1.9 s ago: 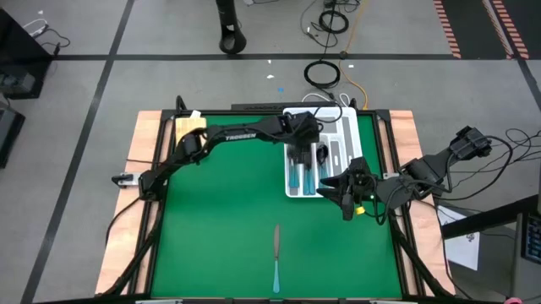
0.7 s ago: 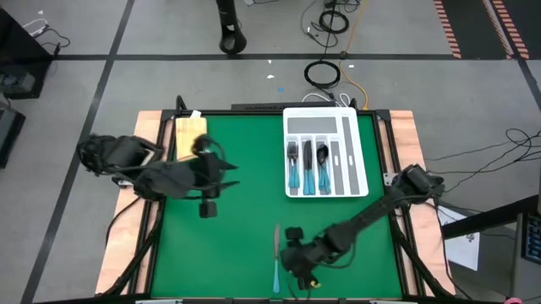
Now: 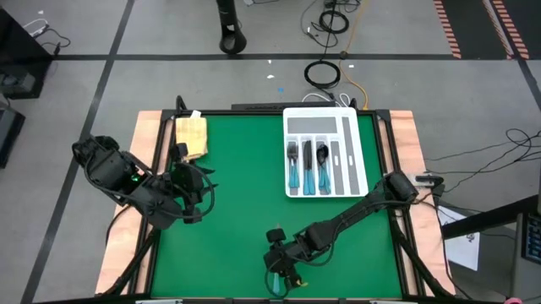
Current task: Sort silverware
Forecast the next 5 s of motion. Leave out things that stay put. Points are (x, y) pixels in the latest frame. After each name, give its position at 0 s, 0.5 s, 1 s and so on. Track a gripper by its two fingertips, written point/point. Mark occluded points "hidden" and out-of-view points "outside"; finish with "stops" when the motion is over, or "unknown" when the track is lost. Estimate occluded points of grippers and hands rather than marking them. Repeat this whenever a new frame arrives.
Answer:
knife with blue handle: (277, 258) (292, 254) (305, 252) (314, 251) stops
robot's left gripper: (216, 171)/(218, 184) (217, 173)/(219, 185) (232, 177)/(235, 189) (246, 197)/(246, 208) (256, 191)/(257, 201) (257, 187)/(258, 197) (263, 185)/(263, 195) (263, 186)/(263, 196) (267, 188)/(266, 198) (267, 185)/(267, 194) (272, 184)/(272, 194)
robot's right gripper: (271, 271)/(268, 262) (292, 266)/(290, 258) (307, 268)/(305, 259) (316, 279)/(313, 270) (296, 288)/(295, 282) (318, 280)/(318, 280) (301, 277)/(301, 277) (312, 276)/(312, 276) (310, 278)/(310, 278) (308, 278)/(308, 278) (335, 274)/(335, 274)

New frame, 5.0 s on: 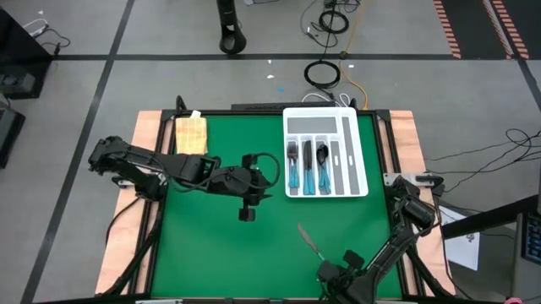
knife with blue handle: (317, 250) (318, 252) (318, 252) (318, 252) (318, 252) (318, 252) (316, 250) (311, 246) (305, 241) (298, 235) (253, 204)
robot's left gripper: (272, 184)/(272, 194) (292, 217)/(289, 226) (299, 236)/(298, 236) (307, 226)/(306, 226) (299, 231)/(299, 231) (297, 229)/(297, 229) (305, 228)/(305, 228) (287, 224)/(287, 224) (284, 223)/(284, 223) (276, 216)/(276, 216) (235, 193)/(235, 193)
robot's right gripper: (335, 274)/(335, 274) (339, 263)/(339, 263) (337, 268)/(337, 268) (336, 269)/(336, 269) (336, 270)/(336, 270) (334, 274)/(334, 274) (335, 276)/(335, 276) (336, 273)/(336, 273) (315, 247)/(317, 246) (314, 247)/(317, 244) (309, 241)/(312, 238)

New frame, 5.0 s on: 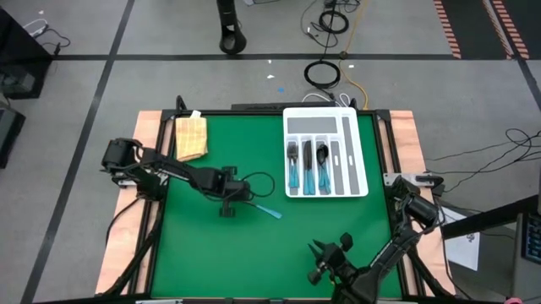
knife with blue handle: (253, 204) (253, 204) (253, 205) (254, 206) (256, 207) (259, 208) (258, 208) (258, 213) (258, 220) (261, 219) (269, 205)
robot's left gripper: (235, 193)/(235, 193) (233, 194)/(233, 194) (234, 195)/(234, 195) (237, 196)/(237, 197) (240, 197)/(240, 197) (243, 197)/(243, 197) (243, 197)/(243, 197) (243, 197)/(243, 197) (244, 186)/(244, 186) (240, 181)/(240, 182) (239, 181)/(239, 182)
robot's right gripper: (310, 243)/(313, 240) (283, 226)/(289, 220) (282, 211)/(287, 206) (286, 208)/(286, 207) (277, 216)/(280, 206) (272, 219)/(277, 209) (275, 220)/(280, 212) (278, 218)/(281, 213) (275, 217)/(277, 215) (272, 225)/(272, 225) (277, 211)/(277, 210)

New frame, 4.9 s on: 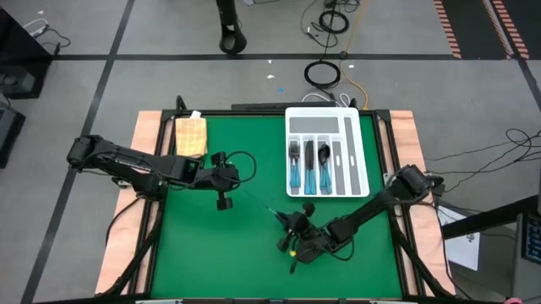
knife with blue handle: (266, 207) (288, 193) (310, 180) (320, 170) (313, 168) stops
robot's left gripper: (240, 181)/(240, 182) (239, 181)/(239, 182) (240, 181)/(240, 182) (240, 181)/(240, 182) (240, 181)/(240, 182) (240, 181)/(240, 182) (223, 153)/(224, 154) (151, 112)/(151, 112) (174, 128)/(174, 129) (183, 136)/(183, 136) (177, 143)/(177, 144)
robot's right gripper: (275, 214)/(275, 214) (301, 188)/(301, 188) (324, 178)/(324, 178) (321, 172)/(321, 172) (317, 172)/(317, 171) (309, 173)/(315, 170) (324, 160)/(330, 154) (371, 145)/(375, 138) (363, 167)/(364, 163) (364, 164)/(364, 164) (369, 176)/(368, 175)

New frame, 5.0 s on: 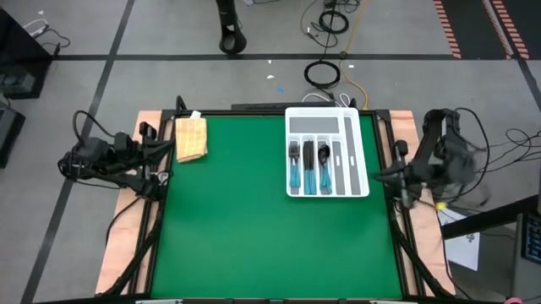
robot's left gripper: (177, 143)/(177, 144) (186, 159)/(186, 160) (198, 170)/(198, 170) (204, 178)/(204, 179) (203, 166)/(203, 166) (213, 172)/(213, 172) stops
robot's right gripper: (369, 176)/(368, 175) (385, 195)/(384, 194) (387, 231)/(386, 230) (364, 224)/(364, 223) (357, 211)/(357, 210) (344, 207)/(343, 206) stops

